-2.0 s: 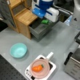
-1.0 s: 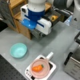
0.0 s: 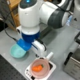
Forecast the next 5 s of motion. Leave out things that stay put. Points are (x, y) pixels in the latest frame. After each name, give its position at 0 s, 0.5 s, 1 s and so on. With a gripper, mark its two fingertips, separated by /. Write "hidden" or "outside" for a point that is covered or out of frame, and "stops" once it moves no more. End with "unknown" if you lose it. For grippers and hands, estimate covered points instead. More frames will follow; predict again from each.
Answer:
orange toy carrot: (38, 68) (38, 68) (38, 68) (38, 68) (38, 68) (38, 68) (38, 68) (38, 68) (38, 68) (37, 68) (35, 71)
pink pan with white handle: (40, 68) (40, 68) (40, 68) (40, 68) (40, 68) (40, 68) (40, 68) (40, 68) (40, 68) (40, 68) (38, 70)
gripper: (29, 47)/(37, 55) (28, 54)/(35, 62) (28, 58)/(34, 67) (31, 60)/(36, 70) (32, 62)/(38, 72) (33, 63)/(39, 73) (35, 64)/(40, 74) (36, 64)/(42, 73) (36, 63)/(42, 72) (36, 63)/(41, 71) (38, 65)/(39, 68)

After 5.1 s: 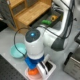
pink pan with white handle: (37, 70) (37, 71) stops
gripper: (38, 66)/(39, 68) (39, 68)/(39, 68) (38, 67)/(38, 67) (36, 64)/(40, 69) (35, 61)/(41, 70) (33, 60)/(38, 70) (31, 64)/(35, 74) (28, 67)/(32, 78) (28, 67)/(32, 78) (29, 68)/(33, 79) (29, 68)/(34, 79)

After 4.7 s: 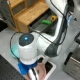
orange toy carrot: (34, 72) (34, 72) (34, 72) (34, 72) (34, 72) (33, 73) (33, 73) (33, 73) (33, 73) (33, 73) (34, 70)
gripper: (30, 68)/(34, 79) (29, 68)/(33, 79) (29, 68)/(33, 79) (30, 68)/(34, 79) (31, 68)/(35, 79) (32, 68)/(36, 79) (32, 68)/(37, 79) (32, 67)/(37, 78) (33, 69)/(36, 77) (34, 70)/(36, 75) (34, 67)/(36, 72)

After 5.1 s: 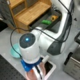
orange toy carrot: (34, 70) (33, 62) (34, 47) (36, 36) (35, 24) (34, 17) (36, 19) (37, 23) (38, 26) (39, 29) (40, 30)
gripper: (34, 66)/(36, 71) (34, 59)/(37, 63) (33, 46)/(38, 48) (36, 34)/(41, 34) (31, 23)/(36, 21) (30, 17)/(34, 15) (33, 19)/(37, 17) (36, 25)/(39, 23) (36, 27)/(40, 26) (36, 27)/(40, 25) (34, 28)/(41, 24)

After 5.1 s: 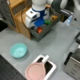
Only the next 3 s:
gripper: (34, 28)/(41, 24) (33, 26)/(42, 22) (34, 22)/(44, 19) (33, 16)/(44, 18) (35, 16)/(45, 21) (38, 18)/(47, 23) (38, 18)/(46, 23)

